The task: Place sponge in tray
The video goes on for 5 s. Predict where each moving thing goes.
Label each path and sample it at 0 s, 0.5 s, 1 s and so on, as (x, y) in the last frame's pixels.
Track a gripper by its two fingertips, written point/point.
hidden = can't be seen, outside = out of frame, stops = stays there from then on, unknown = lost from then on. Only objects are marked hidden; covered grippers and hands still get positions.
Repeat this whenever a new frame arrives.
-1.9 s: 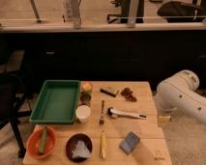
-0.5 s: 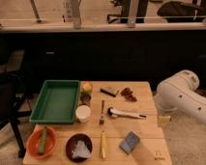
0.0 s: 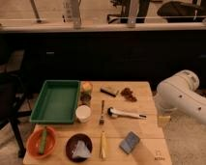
robot's right gripper: (159, 126)/(152, 101) (160, 124)/(151, 100) (157, 131)/(142, 108) (151, 138)/(134, 117) (150, 138)/(133, 117) (149, 139)/(131, 119) (141, 137)/(123, 121) (140, 140)/(122, 125) (141, 145)/(123, 129) (140, 145)/(125, 130) (134, 141)/(128, 136)

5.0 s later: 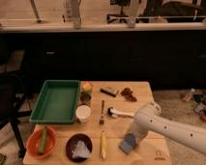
blue sponge: (128, 144) (129, 139) (123, 128) (123, 128) (120, 124) (114, 115) (107, 108) (104, 104) (102, 103) (96, 101) (86, 98)
robot's right gripper: (134, 141)/(128, 136) (132, 134)/(131, 133) (127, 125)/(127, 124) (127, 124)/(126, 123) (125, 120)/(125, 119) (118, 112)/(118, 111) (112, 103)/(111, 102) (107, 101)/(106, 100) (107, 101)/(106, 100) (101, 97)/(100, 96) (89, 93)/(88, 92)

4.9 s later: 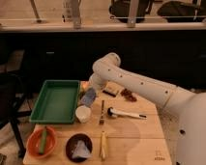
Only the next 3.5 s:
blue sponge: (89, 97) (77, 99) (69, 100) (65, 102) (64, 102) stops
robot's right gripper: (92, 94)/(91, 93) (80, 93)/(79, 93) (69, 96)/(68, 96) (65, 98)/(64, 97) (65, 99)/(64, 99) (67, 100)/(62, 98) (72, 101)/(57, 96) (74, 102)/(55, 96)

